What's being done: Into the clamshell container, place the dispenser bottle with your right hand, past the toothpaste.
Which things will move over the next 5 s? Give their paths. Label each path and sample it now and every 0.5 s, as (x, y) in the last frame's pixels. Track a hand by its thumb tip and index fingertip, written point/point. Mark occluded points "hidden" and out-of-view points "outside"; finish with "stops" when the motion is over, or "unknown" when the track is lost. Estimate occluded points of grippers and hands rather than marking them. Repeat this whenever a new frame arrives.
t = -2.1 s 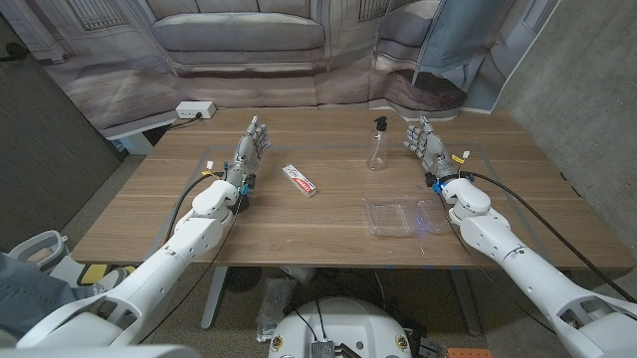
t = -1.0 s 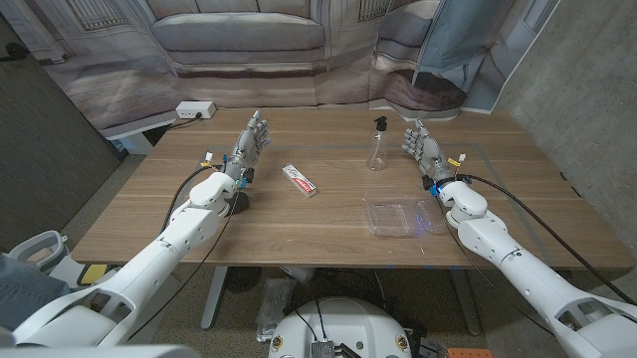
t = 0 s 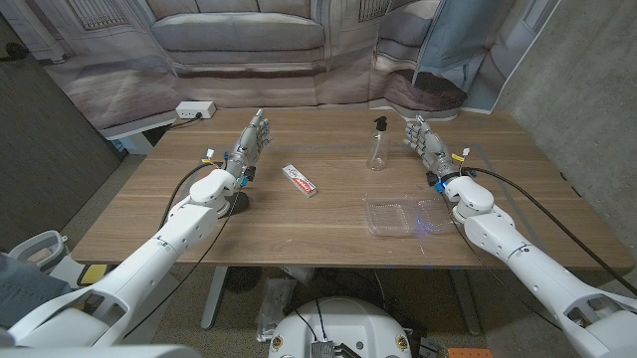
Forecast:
right robot hand: (418, 115)/(407, 123) (416, 112)/(405, 121) (409, 112)/(402, 119) (404, 113)/(401, 117) (398, 113)/(400, 115) (394, 115)/(400, 112) (390, 117)/(398, 111) (386, 120)/(396, 111) (382, 123)/(394, 112) (378, 127)/(392, 113) (375, 128)/(390, 114)

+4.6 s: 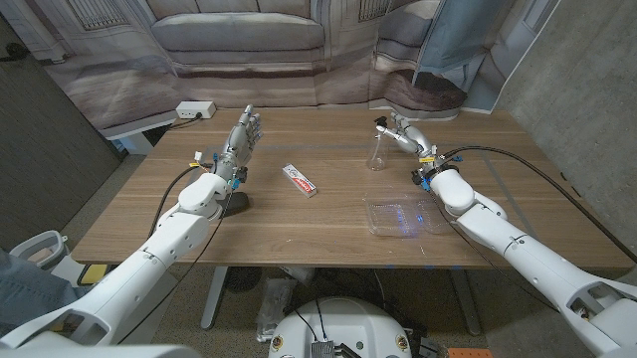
right robot hand: (377, 127)/(392, 113) (374, 128)/(389, 114) (371, 130)/(387, 114) (368, 131)/(384, 115) (366, 132)/(382, 116) (365, 132)/(381, 118) (365, 132)/(380, 118) (365, 133)/(380, 119) (364, 134)/(380, 120) (365, 136)/(379, 122) (365, 137)/(378, 125)

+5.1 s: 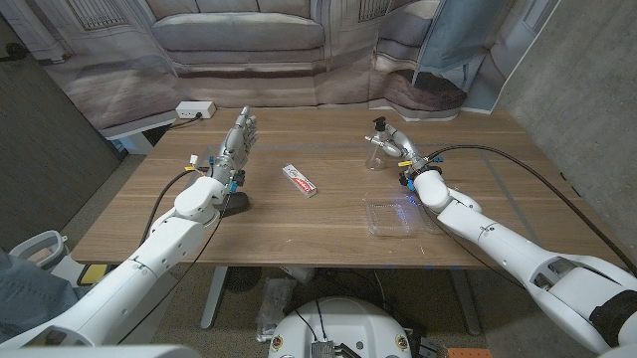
clear dispenser bottle with black pump: (377, 147) (377, 148) (376, 149) (376, 149) (376, 149) (376, 149) (378, 149) (379, 149) (383, 151) (388, 153) (393, 154)
right robot hand: (365, 137)/(377, 125) (364, 138)/(376, 127) (365, 137)/(374, 129) (364, 137)/(373, 129) (364, 137)/(373, 129) (364, 138)/(373, 129) (367, 136)/(374, 129) (369, 133)/(374, 129) (372, 131)/(376, 128) (376, 129)/(378, 127) (379, 128)/(379, 125)

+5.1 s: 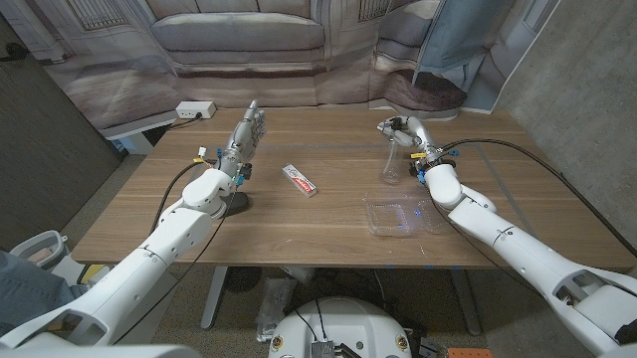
clear dispenser bottle with black pump: (393, 154) (395, 153) (397, 151) (398, 149) (399, 147) (401, 145) (402, 146) (404, 147) stops
right robot hand: (379, 128)/(378, 125) (381, 126)/(380, 123) (383, 124)/(382, 121) (385, 122)/(384, 119) (387, 120)/(386, 117) (389, 119)/(387, 116) (391, 118)/(389, 115) stops

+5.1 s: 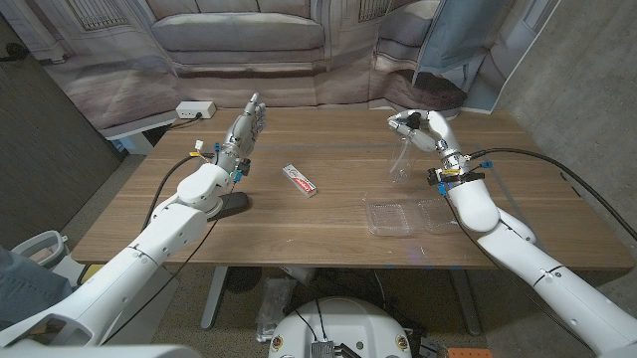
clear dispenser bottle with black pump: (404, 152) (408, 153) (413, 154) (420, 157) (425, 159) (429, 161) (434, 164) (437, 168) (443, 172) (447, 176) (450, 179)
left robot hand: (257, 93)/(264, 103) (256, 92)/(263, 102) (257, 91)/(265, 100) (257, 89)/(265, 100) (255, 89)/(263, 99) (256, 88)/(263, 99) (260, 87)/(267, 98) (261, 86)/(269, 97) (265, 84)/(272, 95) stops
right robot hand: (392, 123)/(389, 120) (395, 124)/(392, 121) (402, 124)/(398, 121) (409, 127)/(405, 123) (414, 128)/(410, 124) (418, 129)/(414, 125) (424, 132)/(420, 128) (429, 135)/(426, 131) (435, 138)/(431, 134) (440, 142)/(436, 137) (444, 145)/(441, 140)

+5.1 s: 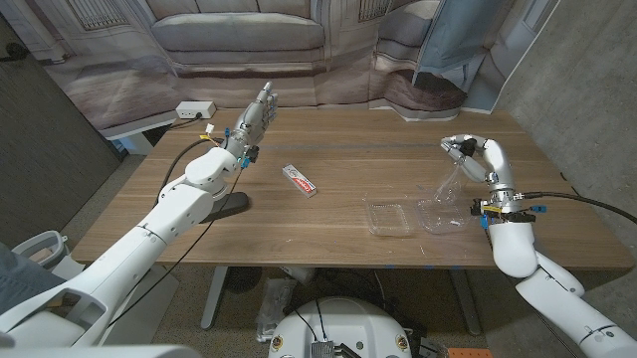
clear dispenser bottle with black pump: (451, 180) (453, 183) (453, 187) (455, 191) (454, 193) (454, 195) stops
left robot hand: (270, 83)/(276, 93) (273, 83)/(278, 95) (276, 84)/(282, 96) (278, 84)/(284, 96) stops
right robot hand: (445, 145)/(442, 140) (445, 149)/(442, 144) (446, 152)/(443, 147) (447, 155)/(445, 151) (446, 158)/(444, 153) (445, 161)/(443, 156) stops

